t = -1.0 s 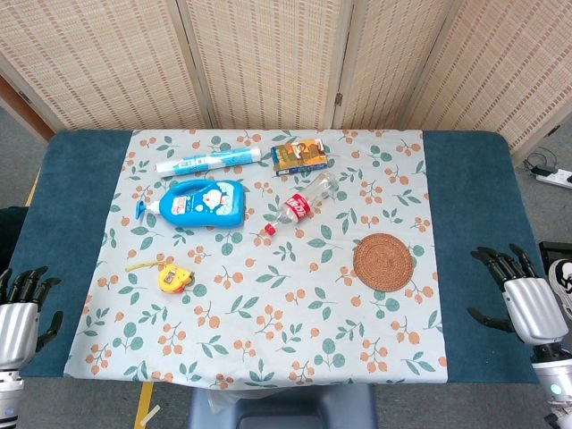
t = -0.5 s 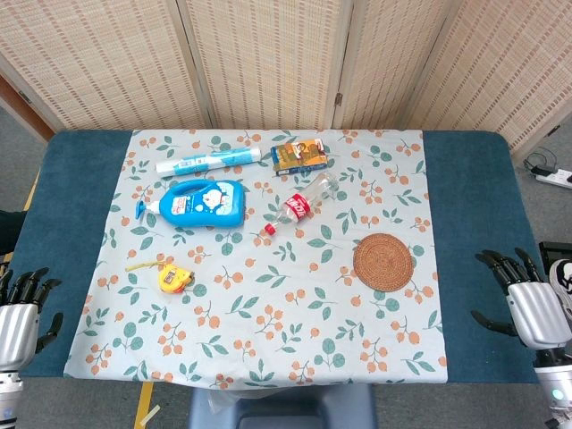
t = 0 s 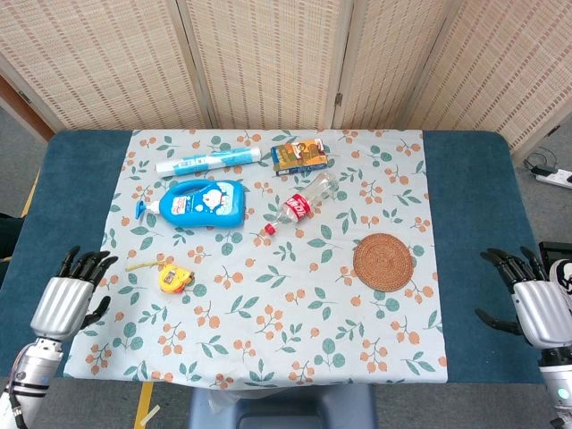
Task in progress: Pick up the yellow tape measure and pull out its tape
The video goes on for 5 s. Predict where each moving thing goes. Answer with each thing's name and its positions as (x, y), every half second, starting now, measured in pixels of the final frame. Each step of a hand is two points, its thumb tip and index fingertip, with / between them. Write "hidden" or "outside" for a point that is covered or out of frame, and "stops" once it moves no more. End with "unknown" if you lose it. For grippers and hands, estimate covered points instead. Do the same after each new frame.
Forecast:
yellow tape measure: (175, 279) (175, 279) (175, 279) (175, 279) (176, 280) (183, 274) (223, 274) (256, 277) (278, 278) (282, 280) (282, 280)
left hand: (108, 297)/(117, 258) (156, 288)/(178, 246) (161, 294)/(185, 255) (163, 295)/(183, 262) (166, 294)/(183, 266) (177, 289)/(191, 260) (217, 290)/(232, 259) (248, 292)/(264, 261) (270, 292)/(286, 262) (273, 295)/(290, 264) (273, 295)/(290, 264)
right hand: (476, 310)/(481, 254) (477, 310)/(483, 254) (480, 312)/(485, 256) (480, 313)/(485, 256) (478, 314)/(484, 257) (453, 305)/(454, 248) (379, 293)/(369, 252) (334, 293)/(324, 258) (307, 292)/(299, 264) (304, 293)/(296, 265) (303, 295)/(296, 267)

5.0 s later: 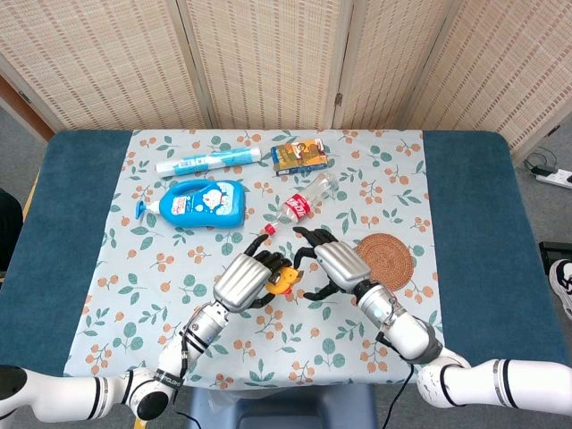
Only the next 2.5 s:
yellow tape measure: (282, 280) (281, 278) (279, 278) (266, 273) (228, 261) (205, 256)
left hand: (273, 295)/(290, 264) (272, 293)/(289, 261) (271, 292)/(287, 262) (258, 288)/(273, 257) (221, 275)/(235, 246) (198, 271)/(211, 241)
right hand: (303, 295)/(296, 267) (307, 294)/(307, 276) (305, 283)/(308, 277) (313, 280)/(316, 275) (348, 280)/(352, 274) (386, 286)/(391, 282)

